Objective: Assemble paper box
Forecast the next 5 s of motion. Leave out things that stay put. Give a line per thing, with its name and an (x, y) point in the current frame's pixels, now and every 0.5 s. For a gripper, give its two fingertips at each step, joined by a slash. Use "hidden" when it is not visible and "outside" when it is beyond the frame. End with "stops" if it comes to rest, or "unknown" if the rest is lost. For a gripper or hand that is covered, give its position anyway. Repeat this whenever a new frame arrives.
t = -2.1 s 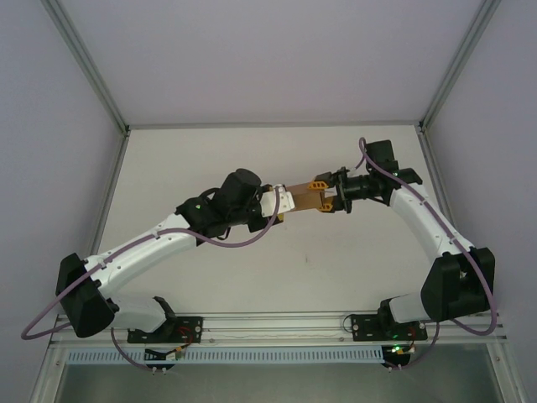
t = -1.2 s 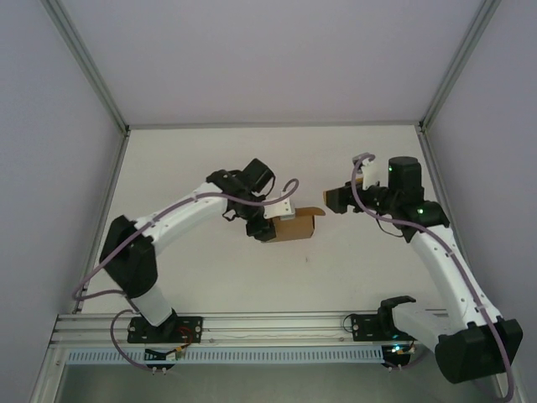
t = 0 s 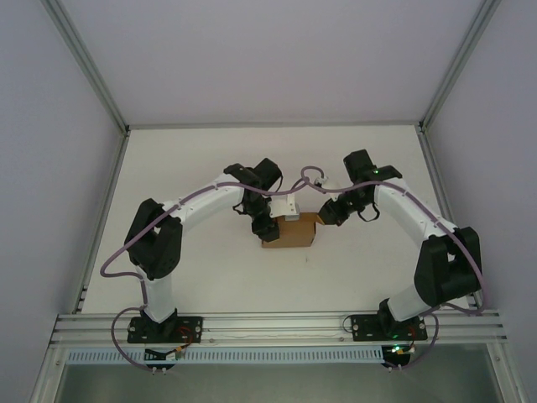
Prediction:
brown cardboard box: (289, 230) (291, 226) (290, 228) (291, 228) (290, 227) (285, 229) (279, 234) stops
robot's left gripper: (276, 225)/(276, 236) (279, 222)/(281, 231) (279, 223)/(281, 233) (278, 223)/(281, 233) (278, 222)/(281, 233) (272, 217)/(278, 231) (259, 193)/(276, 213) (238, 210)/(252, 218) (245, 218)/(255, 224) (244, 217)/(255, 224) (239, 211)/(253, 219)
robot's right gripper: (321, 218)/(323, 217) (320, 210)/(320, 210) (319, 212)/(319, 212) (320, 215)/(320, 215) (319, 214)/(319, 214) (312, 213)/(312, 213) (305, 218)/(305, 218) (305, 217)/(305, 217) (307, 218)/(307, 218) (304, 214)/(304, 214) (303, 214)/(303, 214)

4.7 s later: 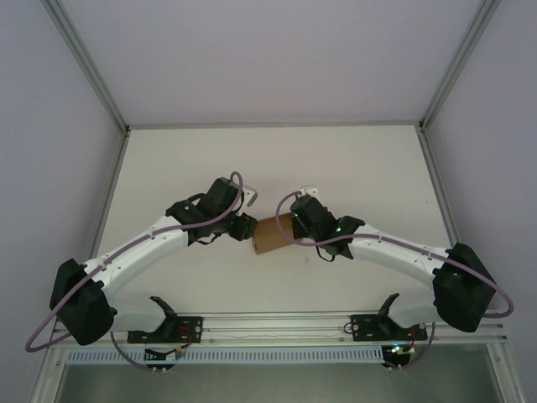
robot's left gripper: (242, 215)/(254, 222) (242, 214)/(254, 222) (242, 215)/(251, 222) (245, 218)/(245, 218) (247, 218)/(247, 218) (248, 217)/(248, 217) (248, 220)/(248, 220) (249, 229)/(249, 229) (249, 228)/(249, 228) (248, 228)/(250, 228) (246, 225)/(260, 228)
robot's right gripper: (304, 214)/(304, 214) (302, 215)/(302, 215) (301, 215)/(301, 215) (301, 215)/(301, 215) (300, 217)/(300, 217) (301, 218)/(301, 218) (301, 219)/(301, 219) (300, 225)/(302, 224) (291, 218)/(308, 213) (296, 218)/(310, 216) (298, 221)/(305, 221)

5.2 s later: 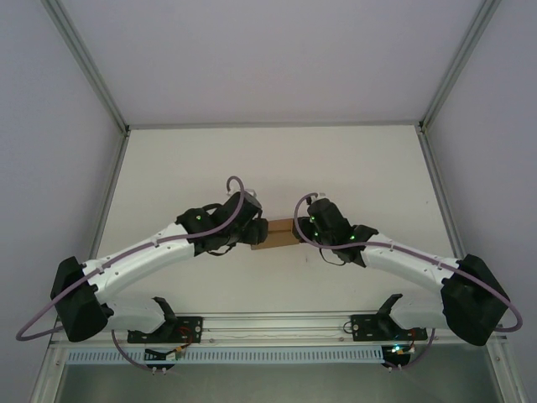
brown cardboard box: (274, 234) (274, 234) (276, 232) (277, 230) (278, 230) (278, 230) (277, 231) (276, 232) (276, 232) (277, 217) (278, 202)
robot's left gripper: (241, 220)/(262, 224) (236, 227)/(252, 225) (247, 228)/(253, 227) (249, 226)/(253, 225) (251, 223)/(255, 223) (246, 217)/(259, 217) (233, 213)/(260, 215) (208, 200)/(238, 199) (206, 204)/(236, 205) (206, 204)/(236, 205) (218, 211)/(244, 218)
robot's right gripper: (299, 221)/(304, 221) (299, 221)/(304, 221) (300, 219)/(305, 219) (304, 218)/(305, 218) (304, 217)/(306, 218) (303, 217)/(311, 220) (292, 210)/(318, 212) (280, 230)/(287, 201) (281, 240)/(279, 216) (278, 231)/(277, 219) (281, 193)/(282, 182)

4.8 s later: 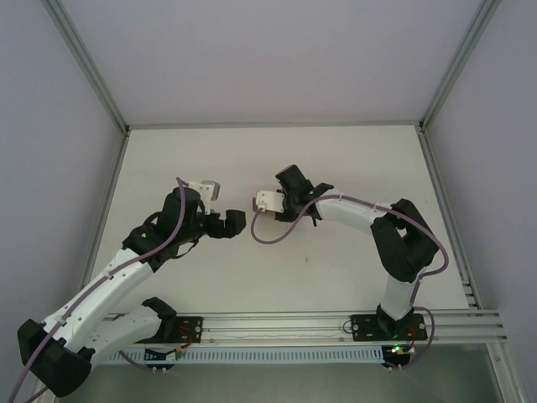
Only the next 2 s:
brown cardboard box: (277, 208) (280, 191) (283, 196) stops
robot's left gripper: (213, 207)/(241, 212) (219, 213)/(246, 220) (220, 213)/(246, 221) (172, 196)/(204, 192) (166, 202)/(195, 198)
robot's right gripper: (280, 209)/(281, 198) (281, 194)/(282, 178) (287, 218)/(288, 188) (342, 191)/(373, 181) (356, 209)/(384, 209)

